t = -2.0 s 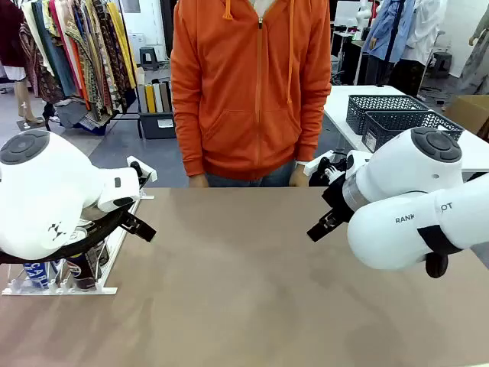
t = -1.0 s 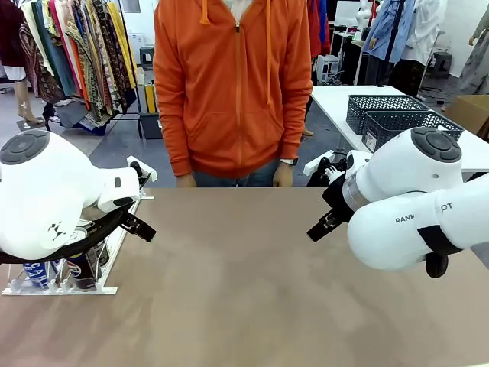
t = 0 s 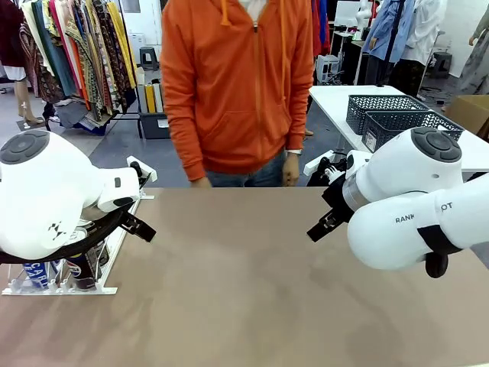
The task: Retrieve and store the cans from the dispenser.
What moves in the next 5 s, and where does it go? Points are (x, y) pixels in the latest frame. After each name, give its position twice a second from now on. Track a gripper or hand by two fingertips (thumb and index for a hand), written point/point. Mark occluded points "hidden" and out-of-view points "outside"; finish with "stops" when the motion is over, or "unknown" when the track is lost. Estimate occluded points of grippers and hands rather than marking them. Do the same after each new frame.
dark gray plastic basket: (413, 137) (413, 137) (413, 137) (407, 153) (389, 191) (378, 216) stops
hand on the left: (212, 193)/(206, 203) (315, 167)/(313, 178) (388, 138)/(389, 149) (389, 142)/(387, 153) (348, 156)/(345, 174) (328, 168)/(323, 190) (318, 156)/(310, 187) (236, 187)/(228, 196) (211, 193)/(205, 202) (200, 198)/(195, 206) (204, 195)/(199, 204)
hand on the right: (284, 181)/(288, 186) (337, 143)/(339, 152) (369, 116)/(367, 127) (374, 125)/(376, 133) (380, 151)/(388, 155) (380, 169)/(393, 171) (387, 154)/(386, 164) (300, 183)/(304, 188) (293, 185)/(298, 193) (292, 189)/(296, 198) (288, 186)/(293, 195)
robot's left gripper: (152, 240)/(126, 225) (155, 219)/(127, 219) outside outside outside outside outside (8, 190)/outside (14, 192)/outside (29, 228)/outside (42, 248)/outside
robot's right gripper: (335, 218)/(310, 236) (342, 220)/(312, 217) (465, 152)/(458, 117) outside stops

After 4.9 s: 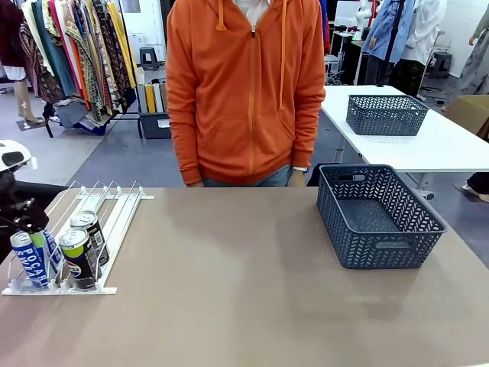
blue Pocari Sweat can: (31, 259) (31, 259) (32, 260) (32, 260) (23, 245) (7, 201) (3, 176) (28, 174) (106, 193) (208, 230) (243, 257)
blue Pocari Sweat can: (40, 243) (40, 243) (40, 243) (40, 243) (35, 250) (28, 259) stops
hand on the left: (204, 196)/(199, 205) (205, 193)/(199, 203) (212, 192)/(206, 202) (222, 191)/(217, 200) (227, 190)/(222, 200) stops
hand on the right: (288, 187)/(293, 196) (288, 183)/(293, 193) (303, 171)/(307, 180) (306, 177)/(310, 185) (306, 184)/(310, 192) stops
robot's left gripper: (39, 246)/outside (49, 253)/(5, 258) (49, 252)/(14, 257) (46, 253)/(20, 256) (42, 246)/(15, 248) (0, 178)/outside outside outside (164, 173)/(145, 167) (254, 238)/(238, 224) (251, 258)/(236, 246)

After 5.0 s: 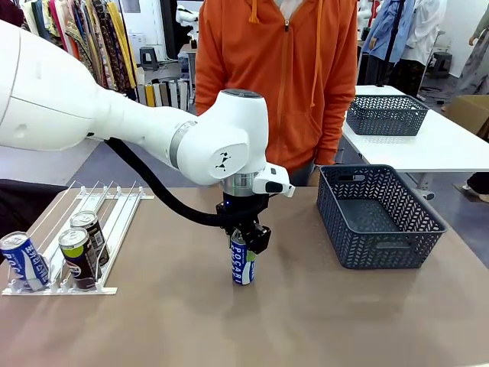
blue Pocari Sweat can: (243, 257) (243, 258) (244, 258) (244, 258) (244, 258) (278, 238) (320, 212) (355, 191) stops
hand on the left: (228, 191)/(222, 200) (227, 188)/(222, 198) (227, 185)/(221, 195) (240, 180)/(237, 191) (252, 222)/(251, 242) (292, 216)/(289, 235) (339, 195)/(334, 211) (374, 170)/(368, 184) (278, 171)/(270, 179) (236, 183)/(232, 188) (239, 190)/(234, 197)
hand on the right: (308, 184)/(313, 193) (307, 184)/(312, 193) (307, 184)/(311, 193) (306, 184)/(310, 193) (307, 182)/(312, 188) outside outside outside (337, 177)/(342, 182) stops
robot's left gripper: (251, 258)/(236, 246) (253, 257)/(235, 242) (257, 247)/(232, 226) (201, 171)/(170, 167) (9, 151)/outside outside outside outside outside (7, 208)/outside (25, 236)/outside

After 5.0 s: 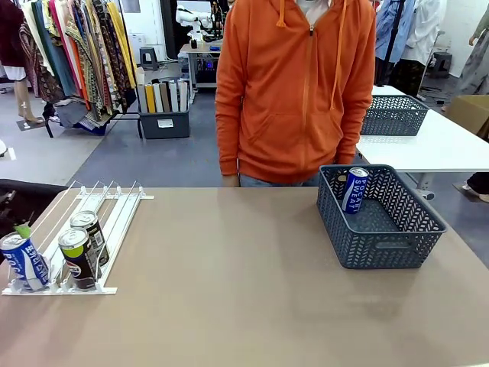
blue Pocari Sweat can: (25, 261) (25, 261) (25, 261) (26, 261) (23, 252) (14, 229) (5, 206) (32, 188) (111, 177) (170, 181) (201, 210)
hand on the left: (239, 190)/(234, 197) (225, 192)/(219, 201) (186, 198)/(182, 206) (199, 197)/(194, 205) (208, 195)/(203, 204) (211, 194)/(206, 203) stops
hand on the right: (336, 177)/(341, 182) (312, 184)/(316, 193) (285, 191)/(290, 200) (291, 188)/(296, 197) (296, 186)/(300, 195) (298, 186)/(302, 195) (300, 186)/(304, 195) (300, 186)/(305, 195) (299, 186)/(304, 195) stops
robot's left gripper: (25, 236)/outside (36, 244)/outside (45, 256)/(2, 263) (41, 257)/(10, 262) (39, 257)/(12, 262) (21, 228)/outside outside outside (59, 155)/(32, 163) (225, 193)/(202, 194) (259, 253)/(238, 247)

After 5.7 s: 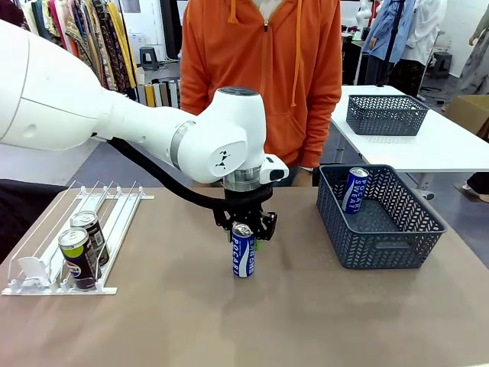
blue Pocari Sweat can: (244, 249) (244, 249) (244, 249) (250, 241) (284, 202) (329, 171) (332, 189) stops
hand on the left: (210, 193)/(205, 202) (210, 180)/(206, 189) (210, 167)/(208, 176) (239, 184)/(236, 197) (286, 180)/(277, 202) (338, 153)/(332, 170) (322, 166)/(315, 177) (264, 162)/(259, 168) (238, 183)/(234, 189) (264, 181)/(260, 193) (318, 168)/(313, 191)
hand on the right: (293, 186)/(298, 195) (290, 186)/(295, 195) (287, 186)/(292, 195) (289, 182)/(294, 190) (294, 180)/(299, 186) (305, 180)/(310, 186) (318, 178)/(322, 185) (328, 178)/(333, 186) (332, 178)/(336, 186) (347, 174)/(354, 182) (378, 167)/(391, 173)
robot's left gripper: (258, 248)/(235, 240) (262, 236)/(229, 225) (229, 166)/(191, 168) (74, 118)/(49, 148) outside outside outside outside (21, 162)/(2, 198) (82, 201)/(37, 208) (92, 199)/(49, 201)

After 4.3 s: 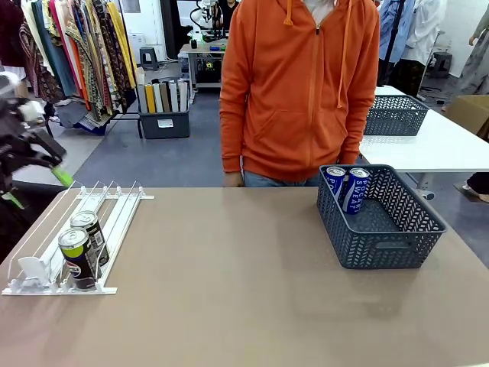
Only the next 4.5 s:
dark gray plastic basket: (379, 217) (379, 217) (378, 215) (384, 199) (402, 169) (419, 138) stops
blue Pocari Sweat can: (355, 191) (355, 191) (353, 189) (359, 178) (381, 159) (403, 140) stops
blue Pocari Sweat can: (332, 189) (332, 189) (331, 188) (340, 178) (367, 156) (393, 135) stops
black and lime Pepsi can: (79, 259) (79, 259) (79, 259) (79, 259) (79, 259) (79, 259) (79, 259) (79, 259) (80, 259) (56, 212)
black and lime Pepsi can: (91, 239) (91, 239) (91, 239) (91, 239) (91, 239) (91, 239) (91, 239) (91, 239) (91, 239) (85, 251)
hand on the left: (243, 186)/(238, 193) (296, 173)/(291, 192) (326, 166)/(323, 192) (336, 161)/(336, 186) (373, 150)/(371, 167) (410, 138)/(406, 148) (313, 180)/(307, 188) (242, 187)/(237, 196) (247, 184)/(242, 193) (254, 190)/(249, 199)
hand on the right: (335, 177)/(339, 185) (366, 170)/(376, 176) (378, 165)/(391, 169) (370, 157)/(380, 158) (375, 135)/(378, 140) (380, 113)/(377, 121) (342, 167)/(340, 175) (329, 183)/(334, 190) (332, 183)/(337, 191) (324, 181)/(330, 186)
robot's left gripper: (70, 187)/(30, 205) (91, 199)/(48, 201) (93, 202)/(50, 203) (83, 225)/(38, 226) (103, 238)/(62, 243) (105, 242)/(65, 247) (101, 247)/(61, 250) (98, 248)/(65, 251) (94, 249)/(66, 251) (78, 215)/(48, 217)

